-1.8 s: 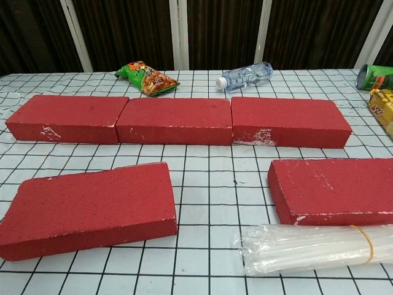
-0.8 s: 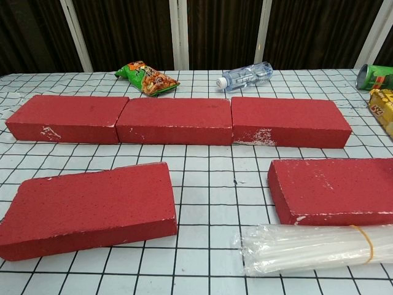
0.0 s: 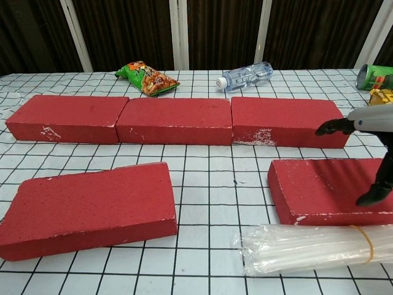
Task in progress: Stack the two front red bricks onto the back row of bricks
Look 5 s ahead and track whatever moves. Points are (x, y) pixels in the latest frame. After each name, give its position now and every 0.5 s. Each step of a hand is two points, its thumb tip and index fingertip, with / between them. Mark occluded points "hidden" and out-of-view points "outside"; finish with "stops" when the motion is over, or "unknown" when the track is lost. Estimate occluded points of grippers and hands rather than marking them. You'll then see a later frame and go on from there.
red brick with white chipped edges: (350, 191) (350, 191) (350, 191) (350, 191) (350, 191) (349, 191) (344, 175) (329, 136) (294, 89) (245, 83) (215, 93)
right robot hand: (358, 203)/(316, 133) (350, 213)/(314, 145) (359, 215)/(321, 148) (359, 217)/(322, 152) (363, 220)/(325, 155) (362, 220)/(326, 158) (353, 201)/(320, 142) (335, 158)/(307, 103) (293, 105)/(275, 61) (239, 95)/(232, 57) (209, 103)/(206, 67)

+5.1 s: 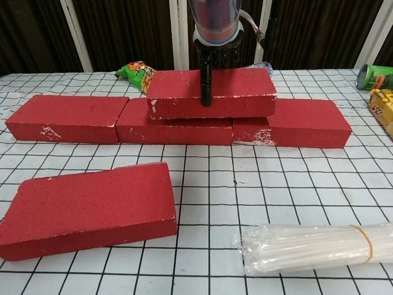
red brick with white chipped edges: (212, 93) (211, 94) (213, 95) (214, 97) (215, 98) (215, 98) (215, 100) stops
right robot hand: (206, 104)/(203, 68) (206, 105)/(203, 69) (208, 106)/(205, 69) (209, 108)/(206, 72) (209, 109)/(207, 73) (210, 110)/(208, 74) (212, 110)/(209, 74) (211, 109)/(210, 72) (209, 99)/(209, 60) outside outside

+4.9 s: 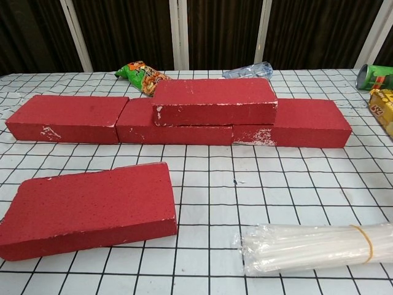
red brick with pitted top: (90, 210) (90, 210) (90, 210) (90, 210) (90, 210) (90, 210) (87, 207) (77, 199) (60, 161) (45, 101) (56, 82)
left robot hand: outside outside (0, 184)/(16, 114) (27, 222)/(77, 144) (48, 232)/(96, 155) (61, 239)/(107, 163) (63, 237)/(104, 165) (58, 227)/(95, 162) (34, 183)/(82, 126) (6, 114)/(60, 68) (23, 92)/(75, 56)

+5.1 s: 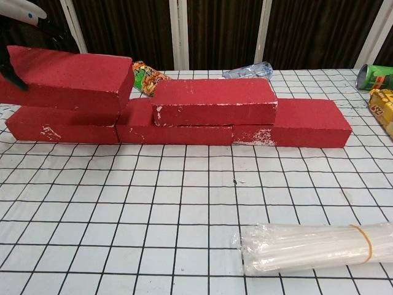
red brick with pitted top: (58, 79) (68, 85) (78, 90) (85, 92) (91, 95) (93, 97) (94, 99) stops
left robot hand: (26, 88)/(77, 54) (42, 93)/(86, 61) (56, 98)/(95, 65) (64, 100)/(102, 68) (70, 103)/(109, 71) (73, 105)/(111, 74) (73, 105)/(112, 74) (75, 104)/(113, 72) (76, 100)/(114, 61) outside (0, 135)/(23, 89)

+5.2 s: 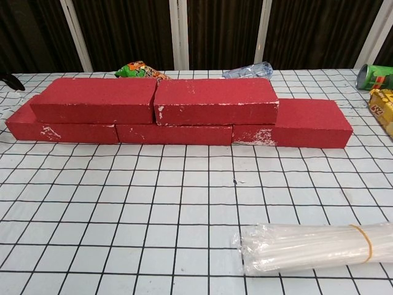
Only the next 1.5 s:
left robot hand: (0, 135)/(23, 89) (0, 140)/(36, 95) (3, 142)/(42, 96) (2, 140)/(35, 93)

